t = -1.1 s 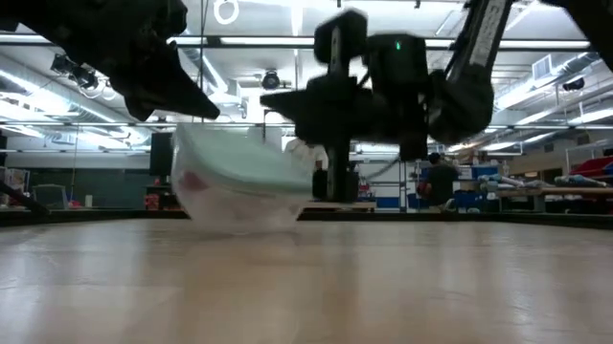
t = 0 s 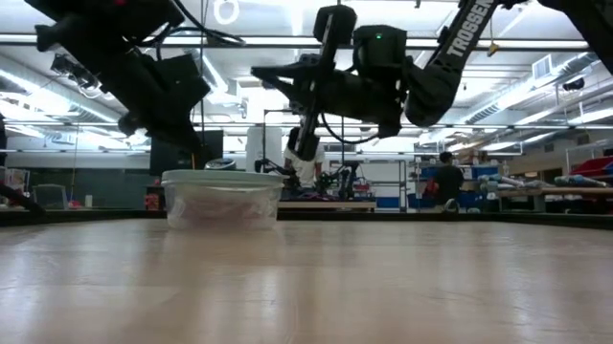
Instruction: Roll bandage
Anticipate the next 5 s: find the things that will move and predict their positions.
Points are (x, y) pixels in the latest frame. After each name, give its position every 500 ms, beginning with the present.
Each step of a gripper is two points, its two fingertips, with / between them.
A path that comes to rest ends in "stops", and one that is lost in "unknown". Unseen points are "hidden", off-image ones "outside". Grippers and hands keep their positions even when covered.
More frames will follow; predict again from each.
robot's left gripper: (202, 154)/(202, 154) (233, 80)/(233, 80) outside outside outside outside outside outside (137, 35)/(137, 34) (151, 49)/(151, 48) (151, 49)/(150, 48)
robot's right gripper: (252, 71)/(252, 71) (308, 33)/(308, 33) (415, 49)/(415, 49) (432, 40)/(432, 41) (439, 21)/(438, 21) outside outside (510, 65)/(509, 66) stops

